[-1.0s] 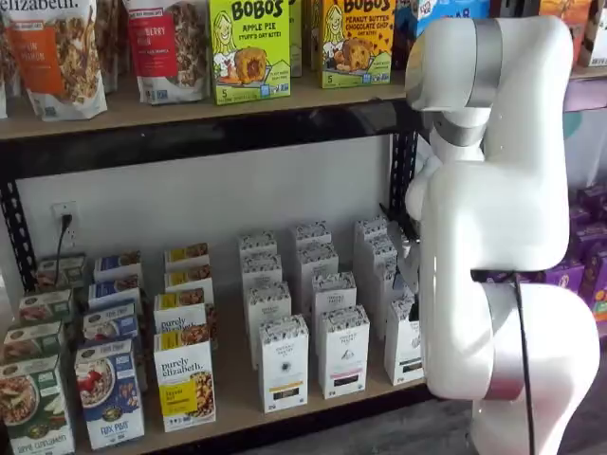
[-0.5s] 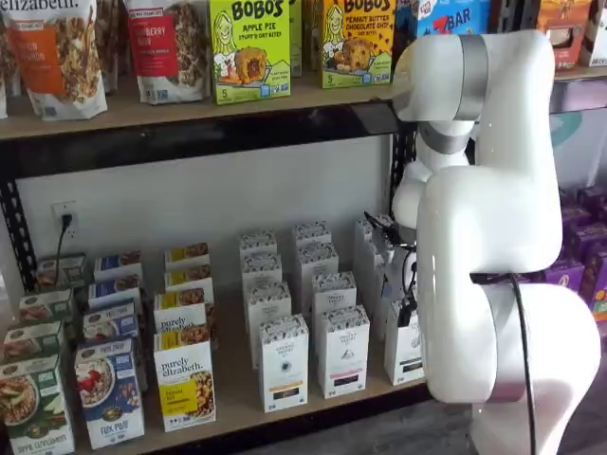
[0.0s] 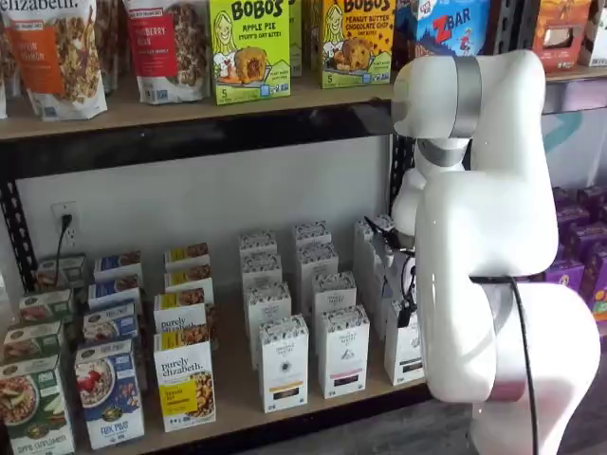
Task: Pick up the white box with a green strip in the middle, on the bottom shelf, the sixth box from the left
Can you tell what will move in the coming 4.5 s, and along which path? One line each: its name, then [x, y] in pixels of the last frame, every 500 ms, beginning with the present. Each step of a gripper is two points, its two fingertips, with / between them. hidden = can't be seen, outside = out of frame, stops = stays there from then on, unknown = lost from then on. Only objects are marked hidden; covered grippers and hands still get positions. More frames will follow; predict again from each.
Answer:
robot gripper: [403, 327]/[414, 306] [405, 329]/[413, 309] [409, 332]/[410, 313] [411, 336]/[409, 317] [412, 338]/[408, 319] [412, 338]/[408, 323] [413, 337]/[409, 324] [414, 337]/[411, 324] [412, 336]/[408, 324] [409, 335]/[405, 323]

